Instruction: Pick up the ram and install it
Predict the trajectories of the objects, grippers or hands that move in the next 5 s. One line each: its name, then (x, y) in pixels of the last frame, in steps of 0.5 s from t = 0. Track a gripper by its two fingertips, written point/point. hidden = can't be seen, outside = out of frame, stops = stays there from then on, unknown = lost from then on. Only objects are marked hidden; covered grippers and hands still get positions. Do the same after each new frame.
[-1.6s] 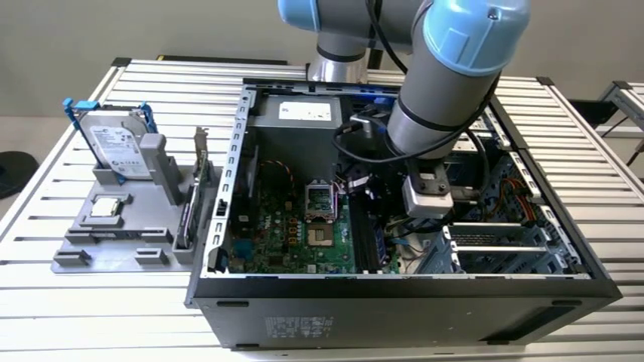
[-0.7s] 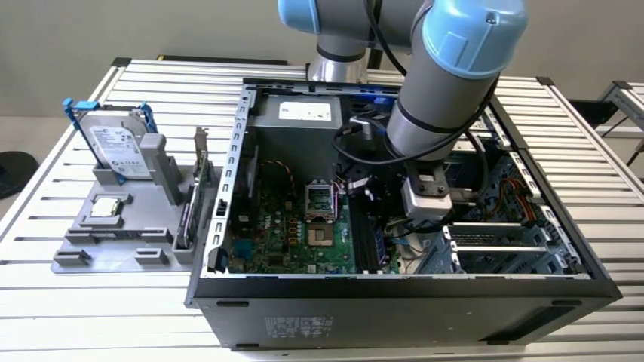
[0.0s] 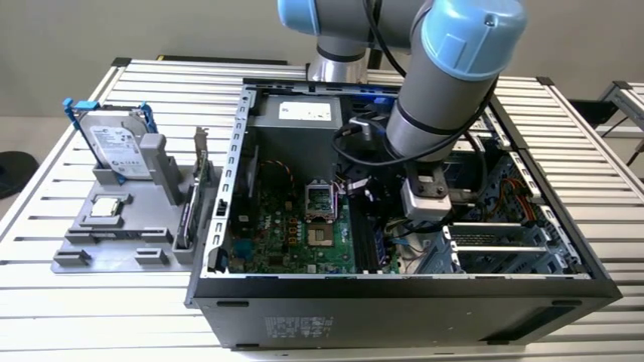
gripper: (376, 226)/(376, 226) (376, 226)/(376, 226) (375, 227)/(375, 227) (375, 227)/(375, 227) (375, 228)/(375, 228) (375, 228)/(375, 228) (375, 228)/(375, 228) (374, 229)/(374, 229) (374, 229)/(374, 229) (352, 224)/(399, 227) (349, 224)/(403, 226)

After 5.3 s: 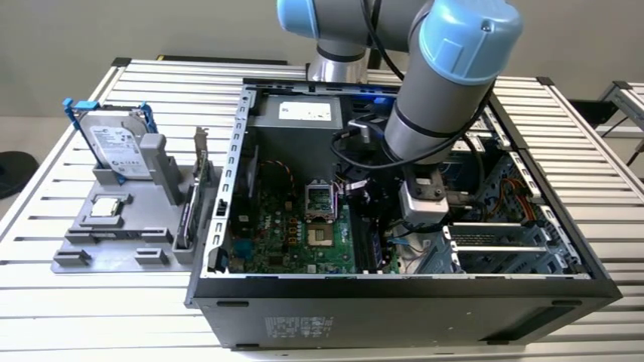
gripper: (350, 221)/(404, 223) (352, 213)/(408, 216) (375, 217)/(382, 217) stops

